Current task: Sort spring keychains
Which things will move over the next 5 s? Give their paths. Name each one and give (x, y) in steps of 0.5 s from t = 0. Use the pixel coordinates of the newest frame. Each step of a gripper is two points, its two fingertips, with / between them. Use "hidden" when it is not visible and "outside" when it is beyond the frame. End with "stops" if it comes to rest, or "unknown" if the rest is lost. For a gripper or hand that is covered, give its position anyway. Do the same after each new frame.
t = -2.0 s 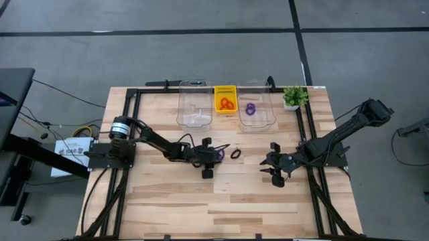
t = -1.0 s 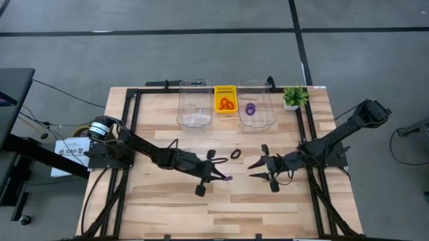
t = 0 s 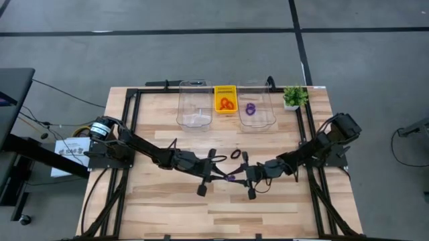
purple spring keychain: (230, 178) (229, 178) (230, 177) (236, 161) (246, 141) hidden hidden hidden (257, 111) stops
robot's left gripper: (228, 178)/(227, 179) (228, 178)/(227, 179) (228, 176)/(226, 181) (227, 163)/(227, 169) stops
robot's right gripper: (228, 181)/(227, 176) (228, 178)/(228, 178) (228, 178)/(228, 178) (234, 172)/(233, 171) (254, 118)/(255, 118) (256, 104)/(256, 103) (251, 107)/(251, 107) (252, 110)/(252, 110) (251, 110)/(254, 109) (251, 99)/(254, 96) (256, 126)/(258, 122)

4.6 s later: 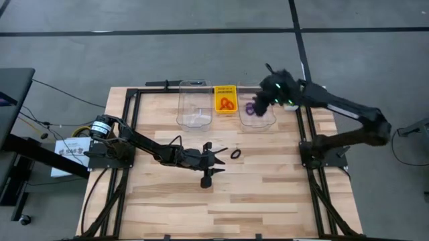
black spring keychain: (235, 154) (235, 154) (235, 154) (235, 154) (235, 154) (236, 154) (235, 156) (234, 161) (232, 166) stops
robot's left gripper: (225, 165)/(225, 170) (225, 164)/(225, 170) (225, 163)/(225, 169) (225, 160)/(226, 166) (225, 161)/(226, 166) (225, 160)/(226, 166) (225, 160)/(226, 166) (226, 161)/(226, 166) (227, 160)/(227, 166) (229, 159)/(229, 164) (229, 161)/(229, 162)
robot's right gripper: (252, 99)/(255, 96) (255, 133)/(257, 128) (248, 157)/(249, 152) (242, 155)/(243, 151) (239, 152)/(241, 147) (238, 151)/(240, 147) (239, 149)/(239, 149) (233, 159)/(233, 159) (230, 164)/(230, 164) stops

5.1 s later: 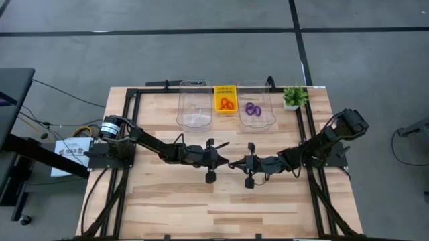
black spring keychain: (232, 165) (232, 165) (231, 165) (231, 163) (223, 159) (192, 127) (191, 117) (192, 113) (196, 112) stops
robot's left gripper: (229, 161)/(229, 162) (229, 161)/(229, 162) (229, 161)/(229, 161) (229, 161)/(229, 161) (221, 156)/(221, 156) (189, 126)/(190, 126) (185, 109)/(185, 110) (189, 112)/(189, 112) (191, 114)/(193, 116) (205, 145)/(204, 150) (205, 159)/(204, 164)

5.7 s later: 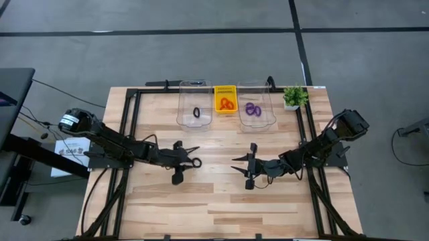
black spring keychain: hidden hidden (182, 155) (183, 155) (185, 155) (186, 155) (187, 154) (190, 153) (193, 152) (199, 158) (200, 160)
robot's left gripper: (195, 163)/(195, 167) (187, 159)/(187, 162) (182, 156)/(183, 159) (181, 155)/(182, 158) (185, 157)/(185, 159) (186, 157)/(186, 158) (187, 156)/(187, 157) (189, 155)/(189, 157) (194, 154)/(194, 156) (199, 161)/(199, 162) (199, 162)/(199, 164)

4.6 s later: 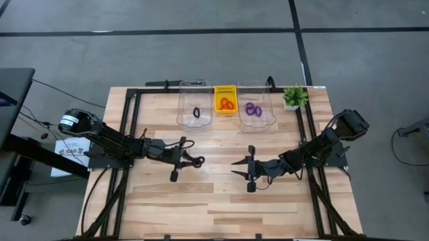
black spring keychain: (200, 160) (200, 160) (200, 159) (199, 155) (197, 140) (196, 125) (200, 111) (202, 102) (198, 101) (195, 101) (194, 100)
robot's left gripper: (199, 162)/(199, 164) (199, 162)/(199, 164) (199, 162)/(199, 164) (200, 155)/(200, 157) (198, 137)/(198, 138) (195, 128)/(196, 130) (204, 116)/(205, 117) (199, 97)/(200, 98) (195, 97)/(196, 98) (194, 101)/(195, 102) (194, 101)/(195, 102)

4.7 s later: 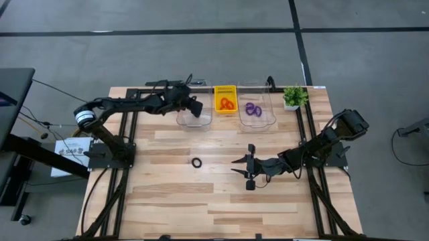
robot's left gripper: (193, 101)/(195, 101) (195, 102)/(196, 103) (195, 101)/(197, 102) (195, 101)/(197, 102) (197, 97)/(199, 98) (192, 136)/(193, 139) (190, 140)/(191, 143) (191, 148)/(192, 151) (192, 153)/(193, 155) (191, 160)/(192, 162) (191, 159)/(192, 161)

